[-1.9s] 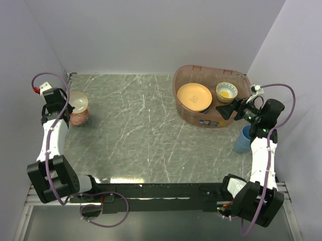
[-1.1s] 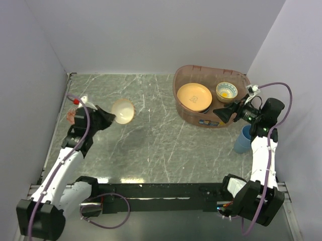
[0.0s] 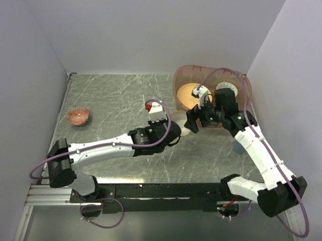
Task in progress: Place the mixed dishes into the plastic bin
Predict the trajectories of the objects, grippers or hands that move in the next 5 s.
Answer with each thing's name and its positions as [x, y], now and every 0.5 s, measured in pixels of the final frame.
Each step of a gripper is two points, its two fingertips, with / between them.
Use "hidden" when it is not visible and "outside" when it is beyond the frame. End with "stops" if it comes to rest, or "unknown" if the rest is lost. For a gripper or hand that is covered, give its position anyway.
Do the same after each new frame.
cream bowl: [180, 124] [184, 121] [193, 116] [207, 101] [218, 90] [221, 87] [222, 86] [224, 85] [225, 89] stops
robot's left gripper: [168, 125]/[169, 125] [171, 123]/[172, 123] [159, 125]/[175, 125] [124, 115]/[141, 113] [98, 113]/[116, 109] [92, 114]/[111, 111] [92, 115]/[111, 112] [92, 115]/[112, 112] [93, 115]/[112, 113] [92, 115]/[111, 112] [87, 115]/[106, 111]
robot's right gripper: [184, 125]/[196, 114] [189, 117]/[190, 116] [197, 114]/[198, 113] [212, 102]/[214, 102] [225, 92]/[226, 92] [230, 88]/[231, 88] [230, 89]/[231, 89] [232, 87]/[233, 87] [231, 90]/[235, 90] [227, 86]/[241, 87] [221, 85]/[237, 84]

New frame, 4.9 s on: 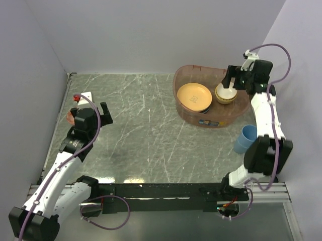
red patterned bowl: [78, 116] [78, 116] [78, 116] [78, 116] [78, 116] [78, 116] [91, 115] [117, 113] [143, 112] [180, 114] [196, 116]
robot's left gripper: [89, 115]/[108, 111] [86, 117]/[103, 111] [86, 129]/[95, 116] [84, 140]/[90, 125] [77, 134]/[82, 118] [75, 130]/[77, 122] [78, 126]/[78, 125] [92, 121]/[92, 121] [138, 116]/[138, 116] [172, 116]/[173, 115] [183, 117]/[184, 117]
robot's right gripper: [223, 82]/[239, 82] [215, 101]/[230, 97] [213, 109]/[226, 105] [212, 109]/[225, 105] [211, 110]/[224, 106] [211, 110]/[224, 106] [211, 110]/[224, 106] [209, 112]/[221, 107] [205, 114]/[215, 108] [198, 118]/[207, 111] [200, 115]/[210, 109]

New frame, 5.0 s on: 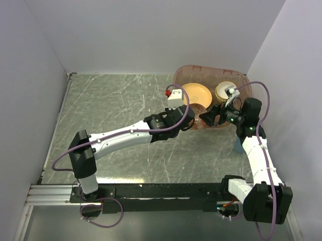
red patterned bowl: [196, 116] [199, 116] [202, 117] [211, 115] [225, 98] [233, 90] [231, 89] [230, 88] stops
robot's left gripper: [183, 117]/[183, 117] [186, 118]/[186, 118] [180, 119]/[196, 122] [134, 106]/[152, 106] [104, 116]/[123, 115] [102, 119]/[121, 119] stops
robot's right gripper: [200, 115]/[210, 109] [203, 113]/[204, 112] [206, 113]/[206, 113] [215, 111]/[215, 111] [230, 100]/[230, 100] [242, 90]/[242, 90] [240, 90]/[240, 90] [238, 91]/[238, 91] [239, 87]/[239, 87] [235, 89]/[240, 89] [231, 84]/[247, 83]

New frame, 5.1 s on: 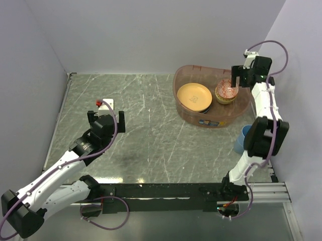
tall blue cup: [249, 137] [249, 137] [249, 137] [249, 137] [250, 136] [252, 135] [253, 133] [250, 131] [224, 138] [225, 126] [229, 105]
short gray-blue cup: [243, 144] [243, 144] [243, 144] [243, 144] [244, 143] [246, 142] [247, 140] [243, 138] [215, 147] [211, 148] [211, 148]
robot's left gripper: [101, 119]/[120, 119] [100, 119]/[120, 118] [100, 118]/[120, 118] [100, 118]/[120, 118] [101, 119]/[121, 119] [102, 119]/[121, 119] [102, 119]/[121, 119] [102, 119]/[121, 119] [118, 120]/[135, 126] [125, 122]/[140, 130] [124, 122]/[140, 129]
robot's right gripper: [232, 83]/[249, 82] [238, 96]/[257, 92] [247, 116]/[267, 113] [249, 133]/[268, 132] [250, 135]/[268, 135] [258, 134]/[263, 135] [262, 131]/[262, 131] [261, 127]/[261, 127] [229, 134]/[229, 134] [233, 122]/[233, 122] [239, 103]/[239, 103]

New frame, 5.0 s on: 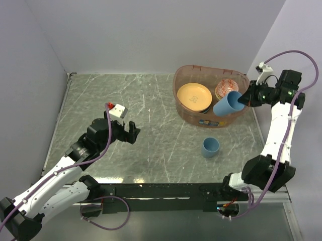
tall blue cup: [229, 103] [226, 98] [222, 102] [220, 106] stops
robot's right gripper: [239, 100]/[239, 100] [237, 93]/[237, 93] [229, 99]/[230, 99] [226, 101]/[229, 101] [224, 98]/[234, 97] [219, 104]/[234, 100] [213, 117]/[224, 111] [212, 131]/[223, 122] [212, 142]/[221, 128] [212, 144]/[218, 134] [212, 142]/[212, 142]

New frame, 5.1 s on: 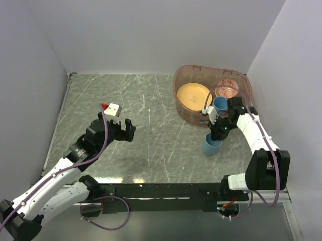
short gray-blue cup: [212, 144] [211, 135] [211, 126] [210, 114] [213, 103] [215, 96] [219, 96] [224, 96] [226, 97] [224, 98] [224, 99]
robot's right gripper: [212, 138]/[212, 138] [212, 129]/[212, 129] [212, 120]/[212, 120] [213, 109]/[214, 109] [217, 98]/[217, 98] [220, 92]/[220, 92] [224, 93]/[224, 93] [231, 95]/[231, 95] [232, 96]/[233, 96] [230, 98]/[231, 98] [229, 100]/[230, 100]

